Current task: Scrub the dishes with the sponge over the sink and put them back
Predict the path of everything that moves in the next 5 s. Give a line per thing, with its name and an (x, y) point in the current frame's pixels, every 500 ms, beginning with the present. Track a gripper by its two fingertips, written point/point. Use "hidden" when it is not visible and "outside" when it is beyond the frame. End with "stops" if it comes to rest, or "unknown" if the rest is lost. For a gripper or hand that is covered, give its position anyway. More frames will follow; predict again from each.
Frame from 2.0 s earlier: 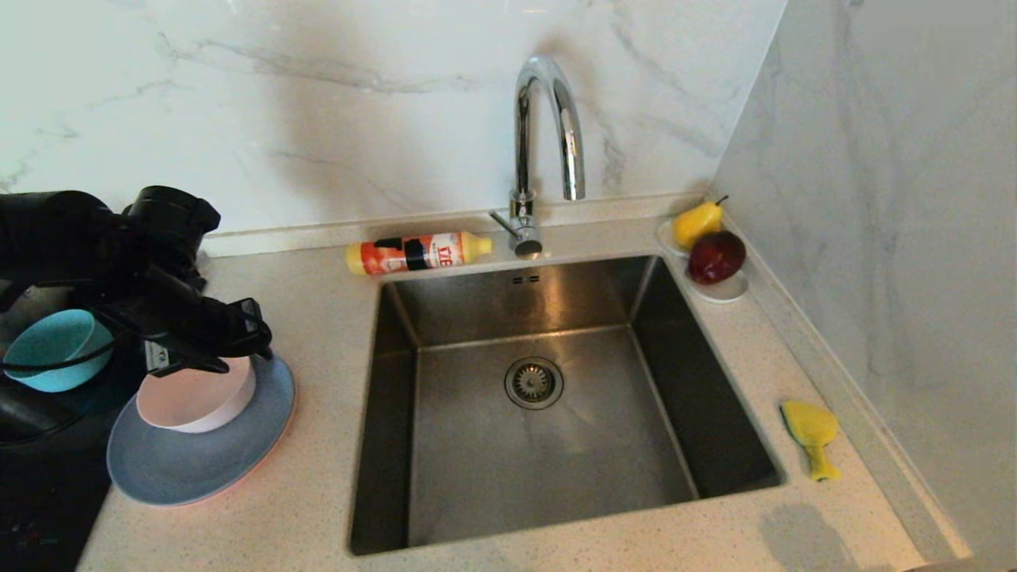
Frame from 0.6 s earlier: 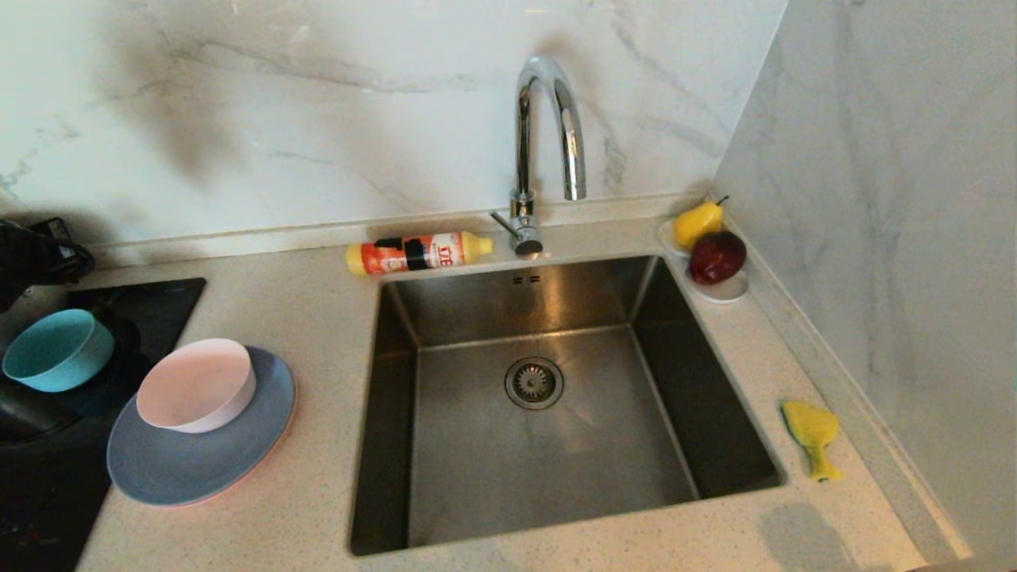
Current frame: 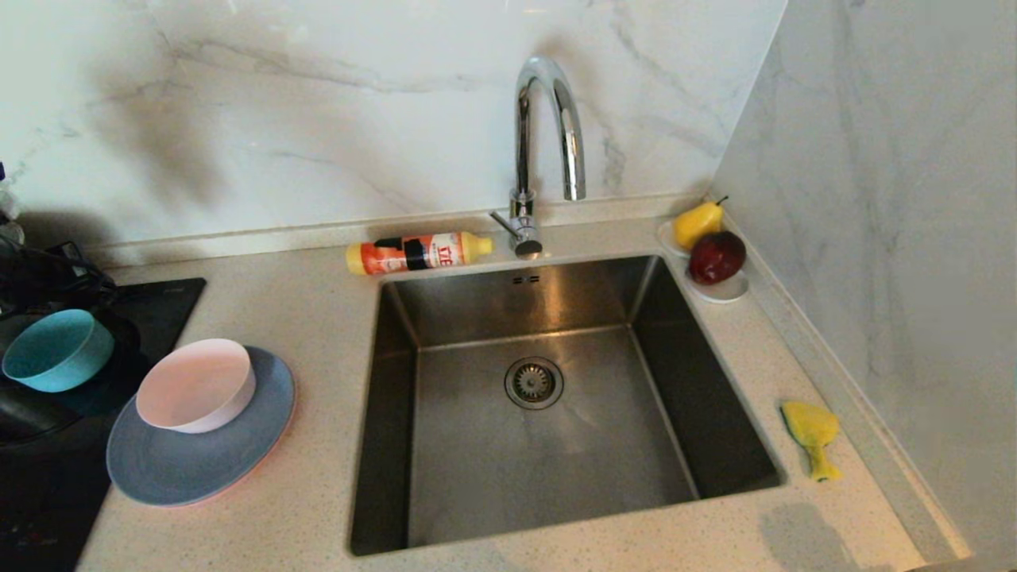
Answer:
teal bowl: (57, 350) (57, 350) (57, 350) (57, 350) (60, 351) (66, 354) (94, 346) (137, 337) (165, 338) (180, 349) (187, 356)
robot's left gripper: (46, 310)/(108, 286) (55, 326)/(128, 296) (65, 327)/(141, 295) (76, 346)/(151, 312) (93, 354)/(143, 330) (108, 330)/(110, 329) (105, 312)/(107, 311) (176, 291)/(178, 291) (223, 318)/(224, 318) (233, 327)/(235, 327) (238, 337)/(239, 337)

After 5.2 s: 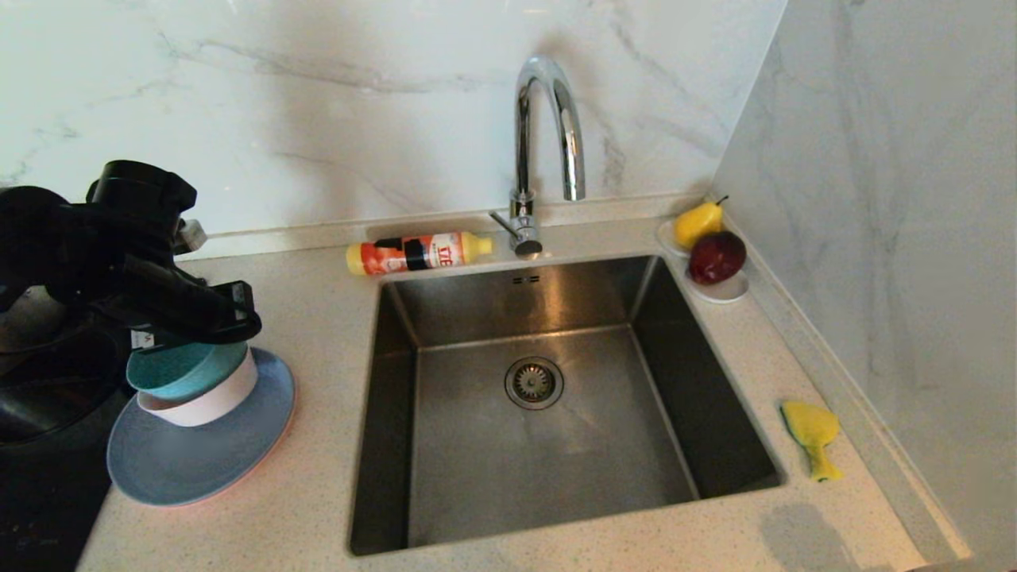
teal bowl: (186, 357) (169, 375) (175, 388) (173, 370) (183, 375) (193, 382) stops
robot's left gripper: (235, 336)/(236, 335) (222, 346)/(223, 346) (222, 360)/(224, 360) (225, 344)/(227, 344) (231, 346)/(233, 345) (214, 351)/(256, 341) (194, 307)/(247, 292) (226, 198)/(227, 197) (83, 204)/(85, 203) outside outside

